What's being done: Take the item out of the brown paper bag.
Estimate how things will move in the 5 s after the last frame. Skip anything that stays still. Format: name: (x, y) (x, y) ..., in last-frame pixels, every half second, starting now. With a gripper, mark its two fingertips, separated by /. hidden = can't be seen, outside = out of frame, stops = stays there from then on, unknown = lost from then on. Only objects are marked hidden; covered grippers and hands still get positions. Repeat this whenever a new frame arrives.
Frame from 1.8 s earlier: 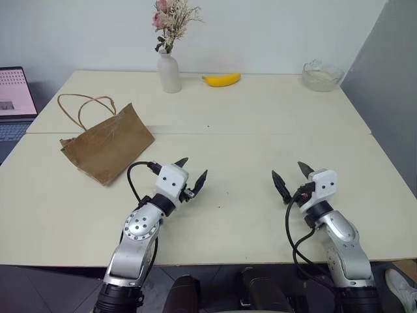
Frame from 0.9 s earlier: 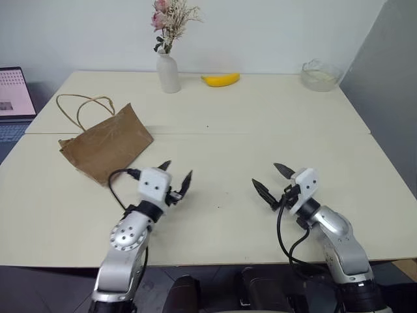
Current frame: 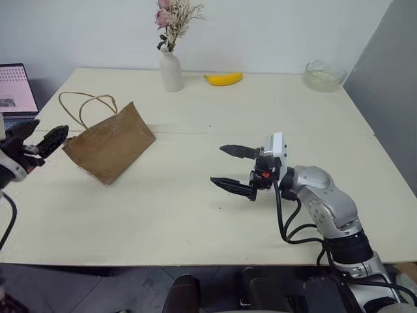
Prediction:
brown paper bag: (108, 142) (108, 142) (108, 142) (109, 142) (139, 126) (182, 117) (203, 125) (202, 126) (211, 129) (212, 133) (210, 134)
left gripper: (40, 120)/(68, 127) (71, 126)/(93, 133) (75, 111)/(93, 117) (83, 103)/(93, 107) (123, 86)/(125, 89) (175, 73)/(177, 76) (203, 80)/(206, 83) (206, 81)/(208, 84) (216, 91)/(217, 93) (216, 99)/(216, 101) (211, 100)/(211, 103)
right gripper: (220, 148)/(210, 179) (215, 142)/(205, 177) (212, 140)/(202, 177) (208, 140)/(201, 180) (219, 150)/(213, 191) (241, 157)/(232, 195) (260, 152)/(245, 185) (265, 150)/(247, 181) (266, 153)/(250, 184) stops

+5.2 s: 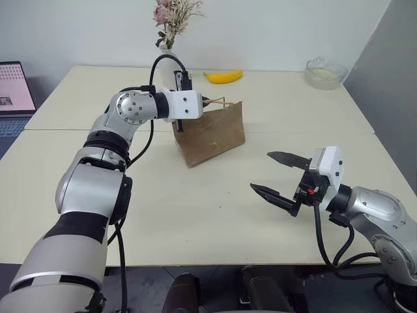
brown paper bag: (210, 134) (209, 136) (208, 135) (208, 134) (207, 133) (206, 130) (207, 134) (205, 134) (206, 135) (205, 140) (213, 154)
left gripper: (210, 99)/(210, 102) (190, 89)/(199, 111) (157, 86)/(175, 105) (163, 110)/(179, 126) (168, 135)/(183, 147) (167, 147)/(182, 155) (166, 156)/(180, 170) (154, 164)/(175, 178) (152, 171)/(175, 187) (154, 182)/(175, 200) (159, 192)/(179, 216)
right gripper: (267, 154)/(250, 184) (265, 155)/(248, 185) (262, 157)/(246, 187) (260, 154)/(244, 184) (258, 152)/(242, 182) (257, 150)/(240, 181) (255, 151)/(239, 181) (253, 119)/(237, 143) (231, 89)/(227, 95) (217, 119)/(216, 123) (231, 147)/(230, 151)

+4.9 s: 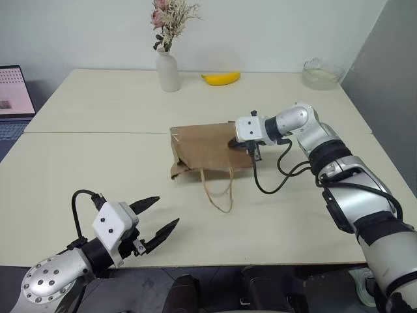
brown paper bag: (211, 149) (218, 167) (218, 166) (218, 166) (218, 164) (218, 161) (214, 155) stops
left gripper: (160, 197)/(180, 218) (165, 179)/(181, 210) (207, 182)/(205, 215) (225, 185)/(221, 212) (222, 173)/(220, 190) (218, 161)/(219, 167) (203, 113)/(205, 115) (203, 104)/(205, 107) (210, 119)/(212, 122) (210, 113)/(211, 116) (206, 98)/(207, 101)
right gripper: (230, 142)/(227, 145) (238, 168)/(241, 179) (252, 194)/(254, 216) (257, 200)/(257, 220) (240, 206)/(239, 219) (222, 213)/(222, 218) (215, 216)/(214, 218) (219, 206)/(216, 215) (225, 179)/(220, 198) (211, 154)/(204, 175) (202, 148)/(198, 170)

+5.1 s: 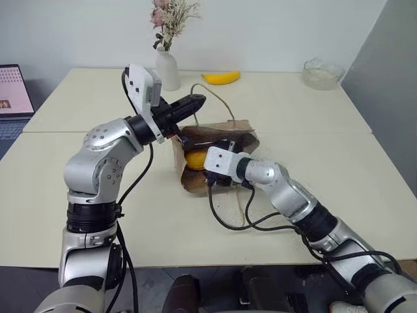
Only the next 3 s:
brown paper bag: (215, 154) (216, 155) (213, 146) (211, 144) (213, 143) (210, 140) (210, 130)
yellow mango: (204, 159) (205, 160) (231, 144) (285, 159) (303, 162) (302, 152) (300, 162)
left gripper: (205, 95)/(206, 98) (203, 96)/(205, 99) (201, 104)/(202, 107) (199, 108)/(201, 111) (196, 110)/(200, 114) (177, 107)/(192, 121) (137, 108)/(166, 125)
right gripper: (201, 148)/(199, 170) (201, 150)/(199, 171) (233, 131)/(226, 160) (288, 150)/(280, 170) (304, 153)/(294, 178) (267, 122)/(251, 154) (267, 113)/(246, 138)

